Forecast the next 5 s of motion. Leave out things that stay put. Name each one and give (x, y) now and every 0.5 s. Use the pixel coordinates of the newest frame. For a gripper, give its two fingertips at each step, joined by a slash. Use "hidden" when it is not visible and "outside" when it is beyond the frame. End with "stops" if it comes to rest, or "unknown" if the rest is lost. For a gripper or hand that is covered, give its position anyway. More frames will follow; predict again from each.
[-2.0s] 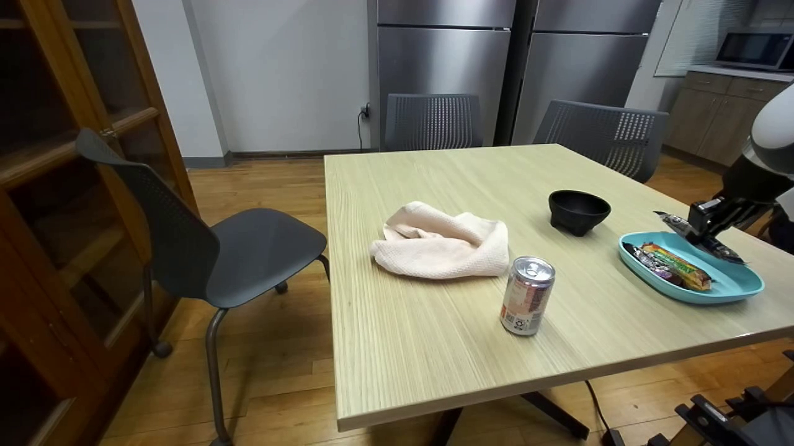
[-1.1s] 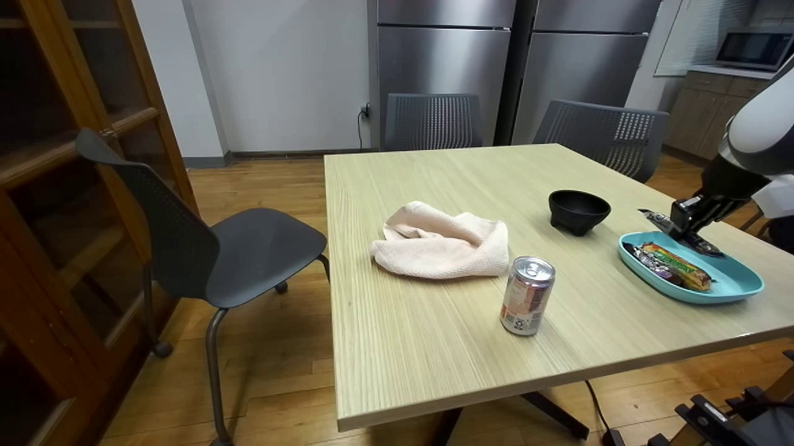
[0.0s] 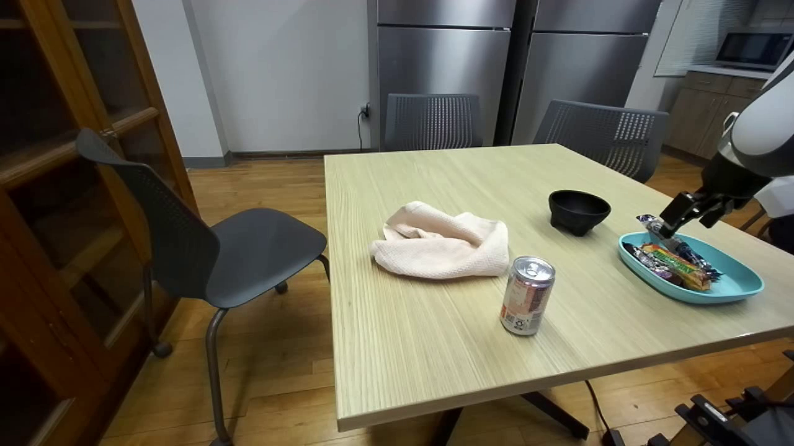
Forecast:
gripper: (702, 224)/(666, 236) (685, 204)/(653, 219) (637, 191)/(612, 210) (614, 192)/(593, 212) (614, 192)/(593, 213) (573, 183)/(558, 205) (532, 188)/(529, 213) (506, 206)/(519, 236) (495, 221)/(518, 252) (490, 223)/(518, 251) (485, 225)/(515, 253)

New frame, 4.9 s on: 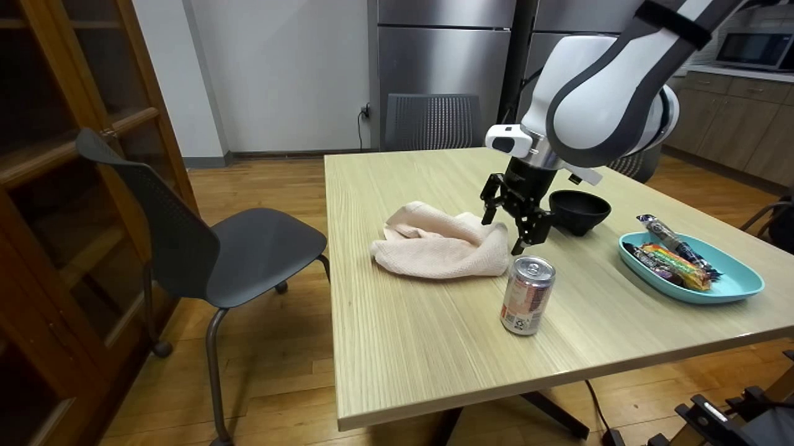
pale pink towel: (442, 244) (442, 244) (440, 244) (438, 242) (442, 239) (448, 237) (457, 236) (474, 237) (488, 241) (500, 243) (517, 243)
gripper: (485, 225)/(515, 252) (484, 226)/(513, 252) (490, 236)/(501, 247) (494, 239)/(495, 240) (490, 208)/(490, 209) (496, 195)/(496, 195) (508, 201)/(508, 202) (533, 191)/(533, 192) (551, 211)/(551, 212) (569, 212)/(569, 213) (586, 201)/(586, 202)

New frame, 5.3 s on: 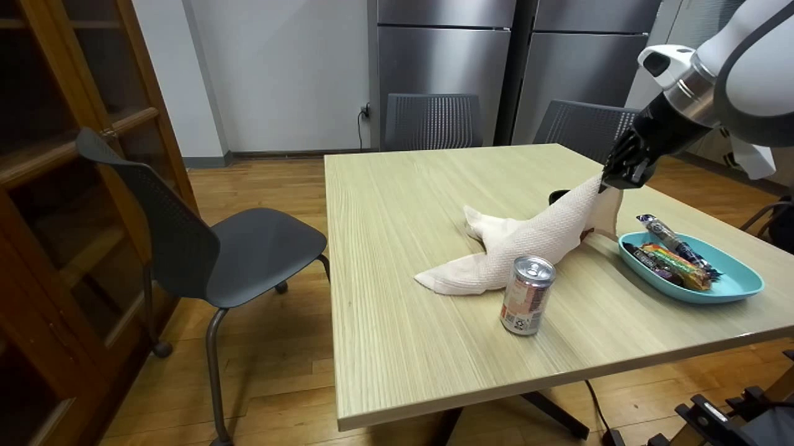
pale pink towel: (528, 243) (541, 234) (553, 226) (562, 223) (569, 225) (579, 230) (594, 232) (612, 230) (631, 226) (647, 225) (665, 227)
gripper: (593, 188)/(593, 189) (596, 167)/(596, 167) (602, 151)/(602, 151) (609, 147)/(609, 148) (620, 150)/(620, 151) (637, 164)/(637, 165) (654, 168)/(654, 169) (671, 159)/(671, 160) (686, 147)/(686, 147) (703, 146)/(703, 147) (731, 149)/(731, 149)

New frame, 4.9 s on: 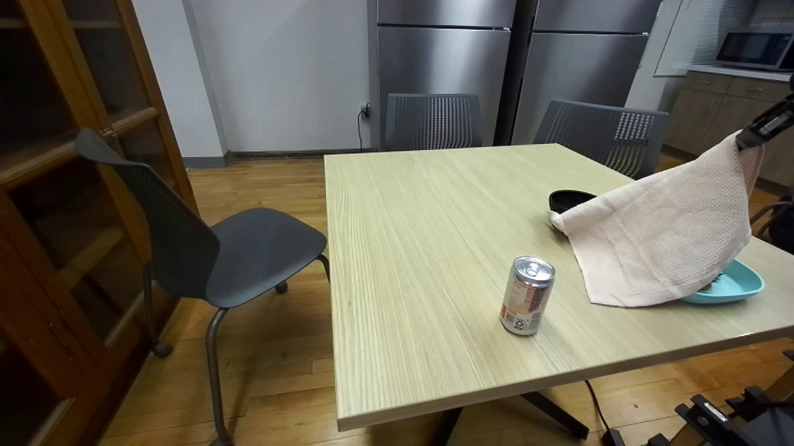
pale pink towel: (664, 227) (675, 226) (686, 226) (691, 229) (692, 233) (689, 239) (686, 245) (686, 247) (679, 252) stops
gripper: (728, 149)/(727, 149) (752, 145)/(751, 145) (761, 143)/(760, 144) (768, 149)/(767, 150) (772, 161)/(771, 162) (757, 170)/(756, 171) (746, 188)/(745, 188) (751, 191)/(750, 192) (768, 184)/(745, 196) (765, 168)/(724, 188) (753, 169)/(713, 186)

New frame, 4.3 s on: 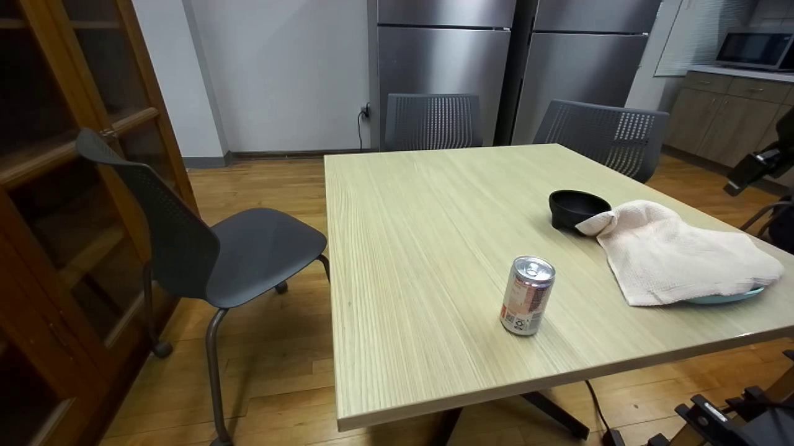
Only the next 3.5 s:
gripper: (768, 174)/(733, 192) (759, 167)/(718, 186) (741, 163)/(703, 178) (732, 171)/(699, 181) stops

